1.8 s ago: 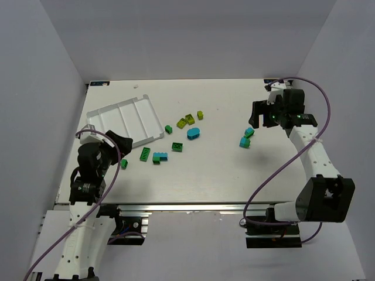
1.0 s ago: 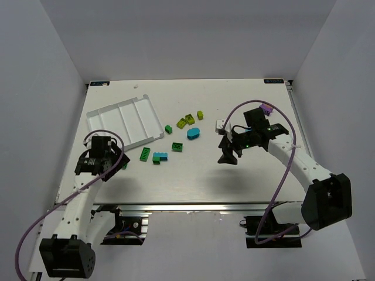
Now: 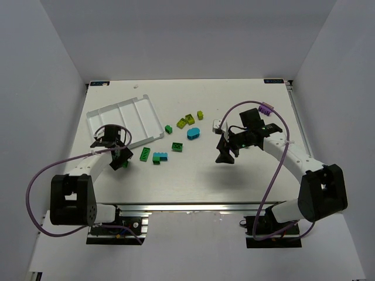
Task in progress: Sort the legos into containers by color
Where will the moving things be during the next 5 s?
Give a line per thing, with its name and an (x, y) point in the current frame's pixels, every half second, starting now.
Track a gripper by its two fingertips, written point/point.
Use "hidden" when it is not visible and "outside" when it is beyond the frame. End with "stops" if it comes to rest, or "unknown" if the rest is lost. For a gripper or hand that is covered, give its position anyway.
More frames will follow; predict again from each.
small green brick: (124, 164) (124, 163) hidden hidden hidden (97, 124) (97, 124) (96, 124) hidden hidden hidden
robot's left gripper: (121, 165)/(129, 158) (122, 166)/(128, 161) (120, 161)/(126, 156) (111, 147)/(117, 142) (95, 142)/(101, 137) (92, 133)/(98, 128) (91, 125)/(98, 120) (91, 123)/(98, 118) (102, 122)/(102, 122) (101, 139)/(101, 139) (99, 142)/(102, 141)
robot's right gripper: (215, 161)/(217, 148) (216, 161)/(217, 148) (215, 158)/(216, 151) (214, 156)/(214, 155) stops

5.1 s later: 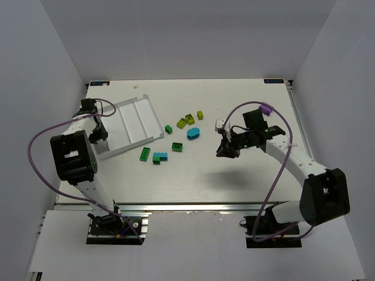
long flat green brick: (145, 154) (145, 154) (145, 154) (145, 154) (145, 154) (145, 154) (145, 154) (145, 154) (140, 151) (119, 142) (101, 135)
robot's left gripper: (96, 143)/(102, 140) (95, 143)/(105, 139) (95, 141)/(106, 135) (95, 140)/(108, 134) (100, 119)/(102, 118) (145, 139)/(156, 138) (143, 150)/(154, 149) (142, 154)/(151, 154) (142, 151)/(148, 150) (106, 137)/(112, 134) (97, 135)/(103, 133)

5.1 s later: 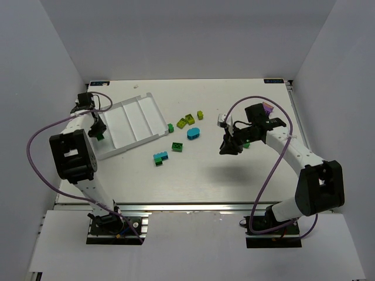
wide dark green brick: (177, 147) (177, 147) (177, 147) (177, 147) (177, 147) (173, 144) (149, 123) hidden hidden hidden hidden
robot's left gripper: (96, 135)/(101, 133) (96, 135)/(108, 129) (142, 141)/(146, 139) (151, 154)/(160, 150) (139, 145)/(148, 139) (135, 145)/(144, 138) (129, 122)/(139, 116) (126, 116)/(135, 110) (122, 122)/(131, 115) (120, 125)/(129, 118) (122, 125)/(127, 120)
robot's right gripper: (219, 153)/(220, 149) (218, 153)/(220, 142) (212, 140)/(215, 132) (185, 154)/(189, 141) (176, 148)/(179, 135) (175, 149)/(176, 145) (148, 124)/(149, 120) (113, 144)/(115, 141) (100, 138)/(102, 134) (97, 145)/(100, 139) (99, 142)/(101, 138)

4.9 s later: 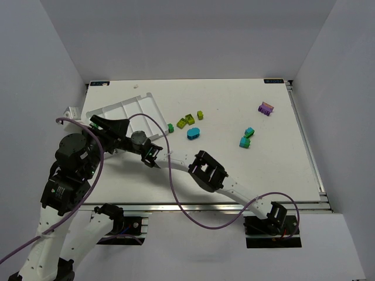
long cyan brick: hidden (161, 157) hidden hidden hidden hidden (159, 156) (159, 155) (162, 154) (173, 150) (180, 153)
robot's left gripper: (120, 125)/(128, 119) (138, 129)/(139, 128) (158, 160)/(171, 153) (156, 162)/(170, 157) (154, 162)/(167, 160) (147, 162)/(164, 160) (146, 156)/(159, 157) (151, 160)/(160, 160) (154, 160)/(160, 160) (167, 157)/(173, 158) (175, 159)/(181, 160)
robot's right gripper: (97, 143)/(101, 136) (134, 120)/(138, 112) (217, 106)/(219, 103) (220, 123)/(227, 115) (224, 121)/(230, 114) (223, 121)/(230, 114) (223, 121)/(230, 114) (223, 120)/(230, 113) (223, 121)/(229, 114) (196, 136)/(203, 133) (177, 145)/(185, 146)

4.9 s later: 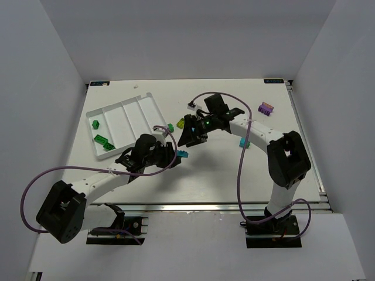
long cyan brick: (180, 153) (180, 150) (179, 150) (183, 137) (188, 127) (190, 123) (176, 119) (138, 128) (128, 131) (123, 132) (123, 132)
robot's left gripper: (175, 160)/(181, 161) (174, 155)/(180, 156) (172, 156)/(178, 157) (170, 155)/(176, 156) (123, 133)/(129, 130) (100, 138)/(106, 134) (93, 134)/(104, 126) (92, 125)/(100, 116) (90, 142)/(100, 132) (114, 133)/(114, 133) (175, 136)/(187, 134)
robot's right gripper: (178, 144)/(186, 145) (178, 148)/(186, 149) (177, 150)/(181, 150) (181, 140)/(185, 141) (189, 122)/(193, 123) (191, 124)/(193, 123) (180, 121)/(181, 117) (140, 130)/(141, 124) (120, 131)/(123, 122) (141, 118)/(144, 109) (227, 114)/(235, 104)

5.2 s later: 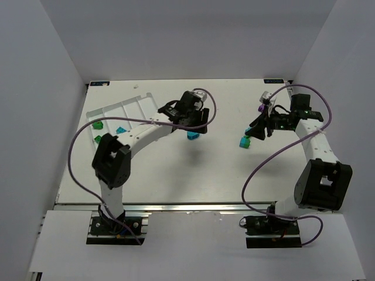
oval cyan brick: (193, 133) (193, 133) (194, 133) (174, 124) (134, 110) (121, 115) stops
robot's left gripper: (193, 128)/(206, 130) (191, 126)/(201, 134) (191, 130)/(198, 136) (182, 128)/(190, 131) (123, 114)/(132, 111) (112, 114)/(120, 110) (116, 112)/(119, 111) (129, 126)/(138, 121) (135, 133)/(142, 127) (136, 131)/(143, 126) (149, 131)/(156, 126)
robot's right gripper: (245, 133)/(249, 125) (245, 136)/(248, 128) (244, 138)/(246, 130) (245, 135)/(246, 134) (244, 136)/(244, 136) (245, 135)/(247, 133) (242, 137)/(249, 127) (249, 140)/(254, 126) (249, 151)/(252, 139) (246, 150)/(249, 138) (244, 145)/(246, 140)

